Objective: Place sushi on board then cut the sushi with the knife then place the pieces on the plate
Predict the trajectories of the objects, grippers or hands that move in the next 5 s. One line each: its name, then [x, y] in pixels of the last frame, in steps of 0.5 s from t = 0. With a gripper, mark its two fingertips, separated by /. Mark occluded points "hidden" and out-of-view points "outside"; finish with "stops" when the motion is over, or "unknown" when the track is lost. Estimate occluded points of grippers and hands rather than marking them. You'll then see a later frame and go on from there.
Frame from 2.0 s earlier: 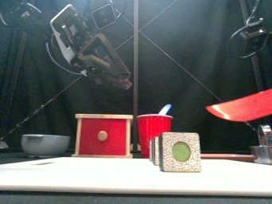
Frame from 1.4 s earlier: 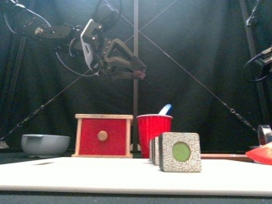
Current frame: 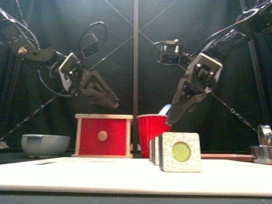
sushi piece with red centre: [161, 151] [161, 151] [161, 151] hidden [195, 137] [198, 150] stops
sushi piece with green centre: [165, 151] [165, 151] [165, 151] [165, 151] [165, 151] [165, 151] [165, 151] [165, 151] [165, 151] hidden [201, 124]
robot's left gripper: [117, 103]/[117, 97] [115, 105]/[114, 100] [115, 105]/[113, 100] [115, 105]/[113, 100] [115, 106]/[113, 101] [114, 106]/[113, 101] [112, 110]/[111, 106] [112, 110]/[111, 106] [111, 111]/[109, 107] stops
robot's right gripper: [164, 115]/[162, 122] [155, 129]/[155, 134] [156, 139]/[156, 141] [183, 116]/[185, 119] [190, 137]/[194, 139] [186, 131]/[192, 134] [174, 106]/[172, 114] [169, 119]/[166, 127] [166, 131]/[162, 136] [165, 135]/[163, 138] [199, 117]/[200, 120]

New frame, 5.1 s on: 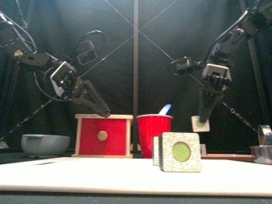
sushi piece with green centre: [201, 124] [215, 141] [215, 150] stops
sushi piece with red centre: [169, 151] [169, 151] [169, 151] [169, 151] [169, 151] [172, 148] [190, 132] [211, 130] [217, 143] [221, 150] [221, 150]
robot's right gripper: [202, 118]/[204, 120] [212, 138]/[216, 139] [206, 137]/[212, 139] [184, 99]/[180, 110] [172, 110]/[165, 122] [161, 136]/[158, 140] [189, 116]/[189, 120] [211, 132]/[214, 133] [213, 144]/[219, 144] [190, 104]/[190, 110] [184, 81]/[175, 99]

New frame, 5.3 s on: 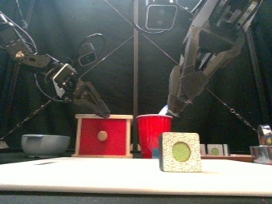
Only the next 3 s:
sushi piece with green centre: [180, 152] [181, 143] [181, 135] [198, 137] [215, 140] [224, 144] [226, 149]
robot's right gripper: [178, 90]/[166, 110] [177, 128]/[165, 138] [180, 120]/[177, 125] [209, 125]/[214, 126] [220, 138]/[226, 138] [222, 140]/[227, 140] [222, 147]/[230, 147]

